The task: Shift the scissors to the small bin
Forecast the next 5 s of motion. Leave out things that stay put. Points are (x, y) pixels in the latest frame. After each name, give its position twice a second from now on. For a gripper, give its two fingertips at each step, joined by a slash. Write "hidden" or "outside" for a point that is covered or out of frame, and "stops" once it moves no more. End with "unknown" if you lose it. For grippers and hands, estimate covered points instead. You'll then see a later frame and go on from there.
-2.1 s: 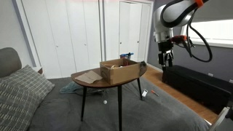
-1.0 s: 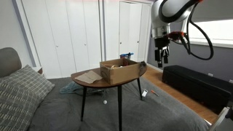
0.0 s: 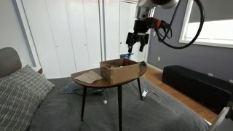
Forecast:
gripper: (140, 51)/(130, 52) (140, 51)/(129, 52) (134, 54)/(123, 55) (134, 57)/(123, 58) (131, 59)/(123, 61) (129, 61)/(122, 62) (129, 63)/(121, 64) (128, 63)/(121, 65) (126, 63)/(119, 64) (123, 64)/(116, 65) (125, 62)/(118, 63)

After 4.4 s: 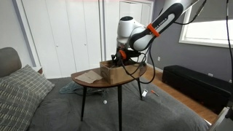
red-handled scissors: hidden hidden hidden hidden hidden hidden hidden hidden (122, 53) (123, 45) (124, 43)
gripper: (123, 64)/(116, 65) (124, 63)/(117, 64) (127, 62)/(120, 63) (128, 62)/(121, 63) (127, 62)/(121, 63) (124, 63)/(122, 64) (123, 62)/(122, 63) (123, 58)/(122, 58) (121, 50)/(120, 50) (122, 41)/(120, 41) (122, 41)/(121, 41)

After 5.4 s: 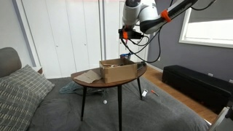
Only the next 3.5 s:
red-handled scissors: (126, 41) (126, 45) (125, 49) hidden hidden hidden (126, 56) (126, 56)
gripper: (126, 37)/(125, 37) (126, 38)/(125, 38) (126, 41)/(125, 41) (126, 43)/(125, 43) (126, 45)/(125, 45) (127, 45)/(124, 45) (127, 42)/(121, 42) (128, 35)/(118, 35)

